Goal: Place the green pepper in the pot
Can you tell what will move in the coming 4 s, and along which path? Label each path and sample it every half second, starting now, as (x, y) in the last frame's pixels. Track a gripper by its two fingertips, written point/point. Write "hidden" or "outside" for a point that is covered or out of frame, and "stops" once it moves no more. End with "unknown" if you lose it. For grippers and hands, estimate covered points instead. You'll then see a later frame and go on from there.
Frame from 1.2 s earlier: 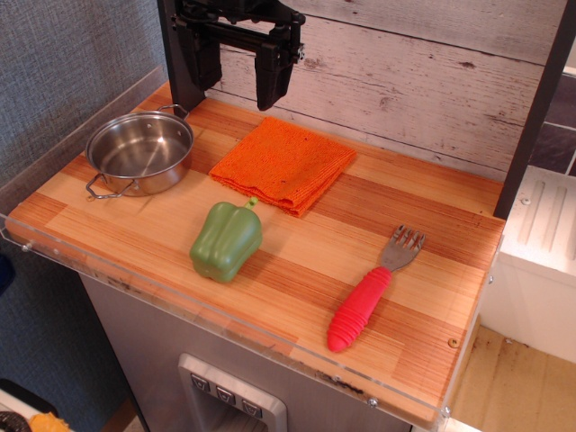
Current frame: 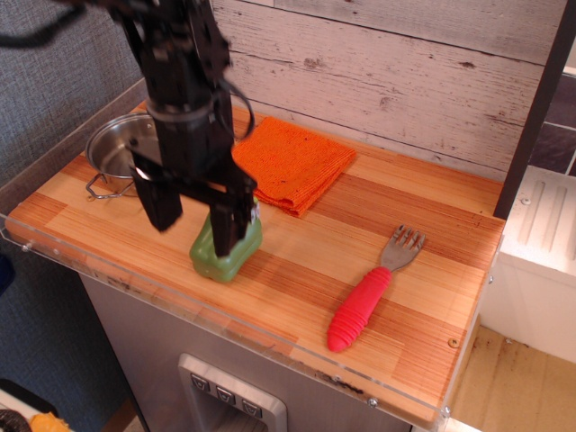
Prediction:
green bell pepper: (227, 240) (220, 239) (226, 237) (130, 145) (102, 134) (125, 143) (136, 149) (130, 149) (130, 149)
black robot gripper: (166, 226)/(226, 253) (181, 245)/(237, 270) (195, 247)/(246, 271) (99, 163)/(153, 174) (71, 153)/(122, 160) (83, 146)/(136, 154) (103, 140)/(160, 152) (137, 142)/(197, 161) (157, 161)/(217, 184)

